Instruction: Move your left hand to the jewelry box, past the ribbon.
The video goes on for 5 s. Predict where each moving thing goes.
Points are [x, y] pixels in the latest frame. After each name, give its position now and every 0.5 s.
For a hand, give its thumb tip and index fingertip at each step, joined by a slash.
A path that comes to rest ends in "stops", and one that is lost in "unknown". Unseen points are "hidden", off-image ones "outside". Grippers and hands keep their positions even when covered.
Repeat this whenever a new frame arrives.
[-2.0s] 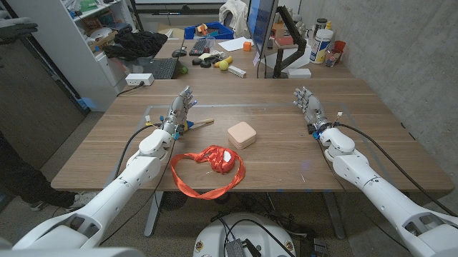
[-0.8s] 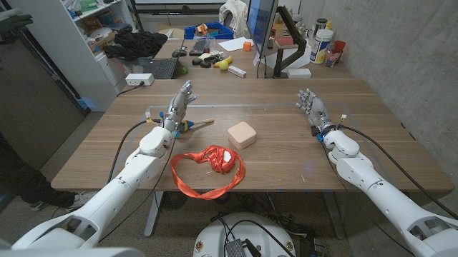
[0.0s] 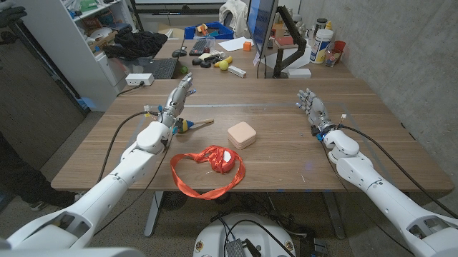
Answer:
left robot hand: [195, 91]/[191, 79] [197, 86]/[194, 73] [199, 81]/[197, 68] [202, 77]/[201, 64] [206, 74]/[207, 62] [212, 70]/[215, 59] [219, 69]/[222, 57] [223, 69]/[227, 57] [228, 71]/[233, 59] [233, 74]/[238, 61] [237, 78]/[243, 65]

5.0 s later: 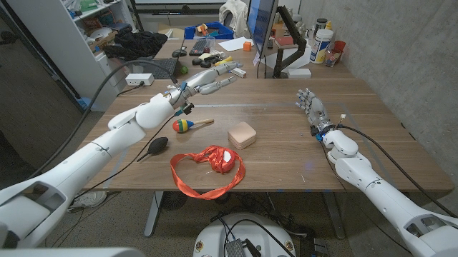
left robot hand: [237, 78]/[243, 65] [240, 83]/[246, 70] [241, 88]/[248, 76] [243, 92]/[250, 81] [244, 97]/[251, 85] [245, 101]/[252, 89] [245, 104]/[252, 93] [245, 106]/[252, 96] [245, 109]/[252, 99] [245, 110]/[252, 101] [244, 112]/[251, 102]

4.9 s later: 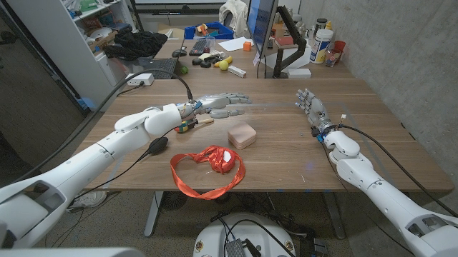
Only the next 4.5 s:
left robot hand: [244, 112]/[251, 102] [243, 114]/[250, 104] [243, 115]/[250, 106] [243, 117]/[250, 108] [243, 118]/[250, 110] [243, 120]/[250, 112] [242, 122]/[250, 114] [242, 124]/[250, 116] stops

